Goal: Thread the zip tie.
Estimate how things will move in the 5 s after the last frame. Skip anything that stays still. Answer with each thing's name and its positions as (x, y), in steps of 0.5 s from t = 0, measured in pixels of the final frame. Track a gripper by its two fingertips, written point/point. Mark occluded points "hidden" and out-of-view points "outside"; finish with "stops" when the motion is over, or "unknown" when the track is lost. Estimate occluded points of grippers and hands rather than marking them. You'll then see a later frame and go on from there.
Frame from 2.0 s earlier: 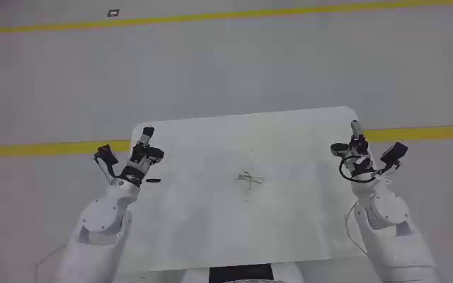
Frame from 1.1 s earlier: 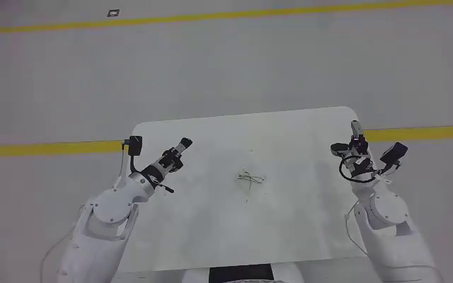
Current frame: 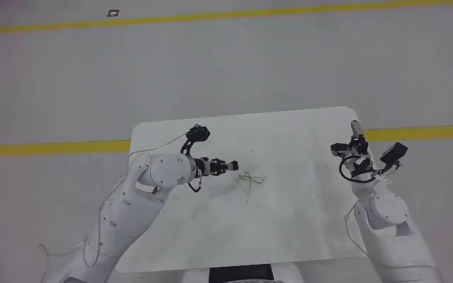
robot's left gripper: (205, 165)/(238, 165) (205, 165)/(238, 165) (205, 165)/(238, 165) (213, 162)/(247, 165) (214, 162)/(248, 165) (225, 159)/(260, 172) (226, 159)/(262, 173) (231, 161)/(265, 181) (234, 168)/(269, 183) (234, 165)/(268, 179) (235, 167)/(269, 183)

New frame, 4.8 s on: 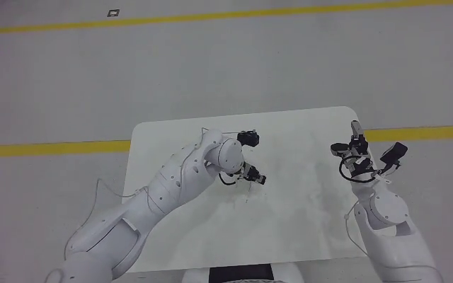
robot's left gripper: (231, 167)/(265, 181) (239, 168)/(264, 179) (243, 172)/(259, 178) (244, 177)/(257, 182) (244, 178)/(255, 182) (244, 179)/(255, 183) (250, 180)/(250, 180) (252, 177)/(253, 177) (248, 180)/(254, 182) stops

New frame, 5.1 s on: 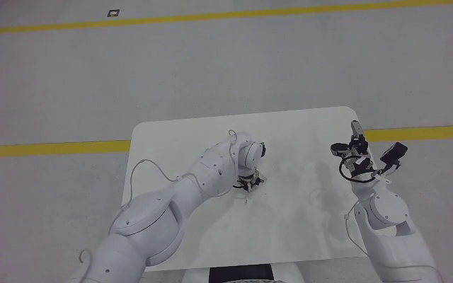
black zip tie: (249, 183) (249, 183) (249, 183) (248, 184) (247, 186) (246, 188) (247, 187) (246, 187) (240, 187) (235, 188) (232, 196)
robot's left gripper: (248, 184)/(251, 185) (250, 182)/(250, 182) (252, 182)/(252, 182) (249, 182)/(249, 183) (249, 183)/(250, 183) (246, 188)/(246, 188) (246, 188)/(246, 188) (248, 186)/(248, 187) (242, 185)/(242, 185) (232, 189)/(232, 190) (229, 205)/(229, 205)

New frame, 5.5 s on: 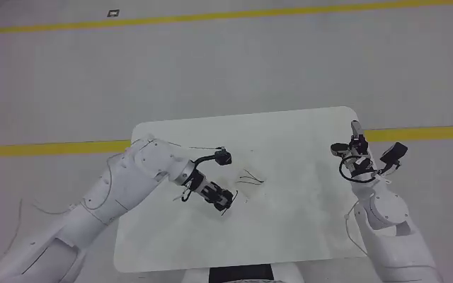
black zip tie: (230, 203) (223, 210) (217, 195) (214, 170) (200, 145) (196, 138) (201, 140) (208, 143) (215, 146) (220, 148) (223, 150)
robot's left gripper: (230, 205)/(230, 205) (223, 211)/(223, 211) (216, 196)/(217, 197) (217, 170)/(218, 170) (197, 145)/(197, 145) (197, 140)/(197, 140) (198, 134)/(198, 134) (207, 143)/(207, 143) (213, 147)/(213, 147) (224, 152)/(224, 152) (223, 152)/(223, 152)
robot's right gripper: (356, 119)/(336, 145) (356, 119)/(336, 145) (356, 119)/(336, 145) (356, 119)/(336, 145) (356, 119)/(336, 144) (355, 119)/(335, 144) (309, 91)/(301, 120) (292, 92)/(284, 123) (268, 87)/(265, 121) (262, 92)/(255, 131) (258, 93)/(252, 133)

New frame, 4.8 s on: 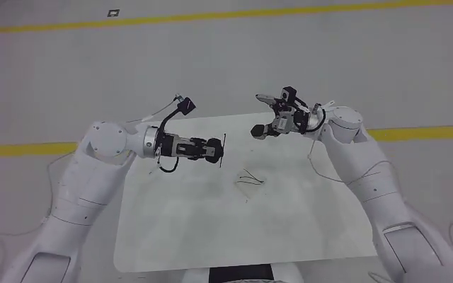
robot's right gripper: (258, 93)/(252, 133) (256, 96)/(248, 138) (249, 90)/(238, 137) (248, 89)/(235, 137) (247, 93)/(232, 140) (235, 108)/(228, 134) (232, 116)/(228, 134) (230, 120)/(227, 136) (228, 124)/(225, 136) (225, 127)/(224, 136) (224, 129)/(223, 138)

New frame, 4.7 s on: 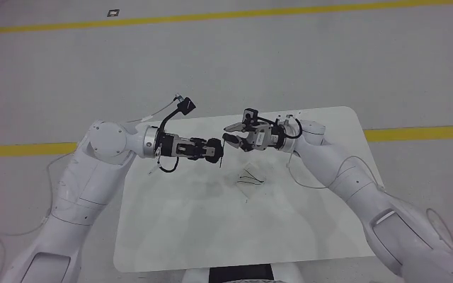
black zip tie: (223, 150) (223, 149) (224, 148) (225, 144) (227, 137) (228, 129) (232, 121) (232, 117) (226, 120) (214, 126) (207, 131)
robot's left gripper: (223, 152)/(223, 152) (223, 152)/(223, 152) (223, 152)/(223, 152) (223, 152)/(223, 152) (216, 148)/(221, 156) (211, 139)/(214, 143) (206, 133)/(200, 129) (208, 133)/(198, 122) (210, 135)/(199, 121) (214, 135)/(204, 120) (216, 135)/(206, 121)
robot's right gripper: (224, 128)/(223, 137) (223, 130)/(222, 137) (223, 132)/(223, 133) (223, 132)/(223, 133) (230, 121)/(230, 122) (233, 114)/(233, 115) (239, 110)/(238, 111) (241, 106)/(241, 107) (233, 111)/(233, 111) (224, 117)/(223, 118) (214, 121)/(213, 122)

